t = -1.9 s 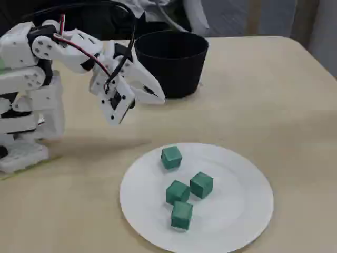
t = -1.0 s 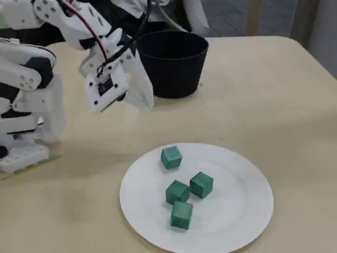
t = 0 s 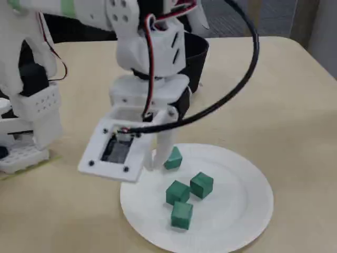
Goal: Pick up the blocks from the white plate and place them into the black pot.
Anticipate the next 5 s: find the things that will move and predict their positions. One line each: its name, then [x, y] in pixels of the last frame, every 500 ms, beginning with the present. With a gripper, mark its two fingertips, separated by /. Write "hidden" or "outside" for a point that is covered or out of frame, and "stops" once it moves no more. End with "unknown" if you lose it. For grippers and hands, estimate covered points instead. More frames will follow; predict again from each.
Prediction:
green block: [182, 215] [182, 215] [181, 215] [180, 215] [183, 215] [236, 99] [184, 1] [179, 17] hidden hidden hidden
gripper: [151, 171]/[151, 171] [148, 190]/[179, 199] [162, 201]/[206, 213] [165, 209]/[210, 224] [176, 220]/[188, 225] [232, 108]/[247, 104] [183, 1]/outside [171, 28]/[177, 22] [171, 41]/[189, 29] [205, 53]/[205, 53] [175, 130]/[175, 130]

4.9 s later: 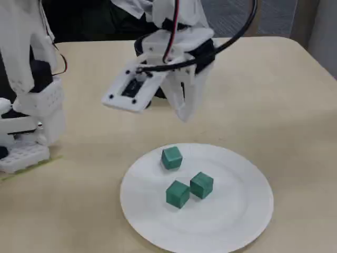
green block: [177, 194] [177, 194] [177, 194] [177, 194] [180, 188] [183, 179] [206, 108] [196, 32] [179, 29] hidden hidden
gripper: [184, 122]/[184, 122] [155, 159]/[163, 167] [160, 178]/[187, 195] [152, 170]/[185, 185] [158, 178]/[191, 193] [160, 192]/[170, 198] [212, 117]/[225, 115] [185, 23]/[193, 16] [177, 37]/[183, 30] [179, 45]/[195, 30] [209, 62]/[209, 62]

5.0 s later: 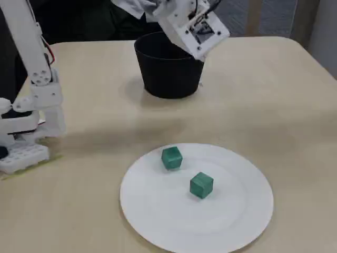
green block: [201, 185] [201, 185] [201, 185] [201, 185] [201, 185] [201, 185] [201, 182] [269, 84] [202, 29] [172, 22] hidden
gripper: [209, 62]/[209, 62] [209, 149]/[209, 149] [202, 171]/[217, 180] [186, 163]/[213, 180] [173, 172]/[199, 193] [188, 180]/[211, 194] [195, 181]/[205, 187] [263, 86]/[276, 79] [196, 3]/outside [165, 36]/[171, 28] [171, 41]/[182, 24]

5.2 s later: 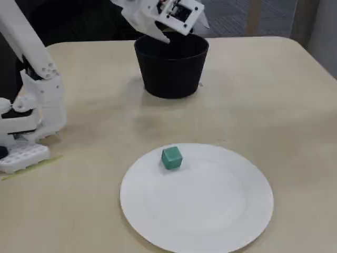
green block: [172, 158] [172, 158] [172, 158] [172, 158] [172, 158] [172, 158] [172, 158] [172, 158] [172, 158] [172, 158] [164, 152]
gripper: [171, 41]/[180, 27] [206, 76]/[206, 76] [181, 112]/[182, 112] [159, 128]/[159, 128] [140, 138]/[144, 144] [137, 142]/[152, 160] [144, 149]/[144, 149] [150, 149]/[170, 167] [150, 144]/[177, 163] [139, 142]/[174, 165] [133, 147]/[158, 164]

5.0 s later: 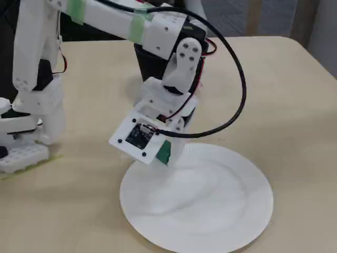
green block: [164, 152] hidden hidden [159, 107] [159, 107] [159, 107] [174, 85] [195, 50] hidden hidden hidden
gripper: [133, 147]/[158, 164] [153, 153]/[185, 170] [155, 122]/[189, 130] [145, 102]/[179, 102] [151, 106]/[181, 106] [150, 111]/[168, 111] [168, 105]/[178, 104] [179, 29]/[186, 21] [175, 39]/[181, 32] [182, 47]/[185, 44] [172, 67]/[172, 67]

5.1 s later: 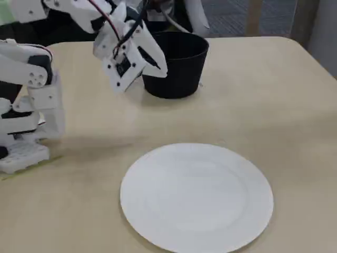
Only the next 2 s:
gripper: [165, 76]/[165, 76] [150, 110]/[150, 110] [150, 114]/[150, 114] stops

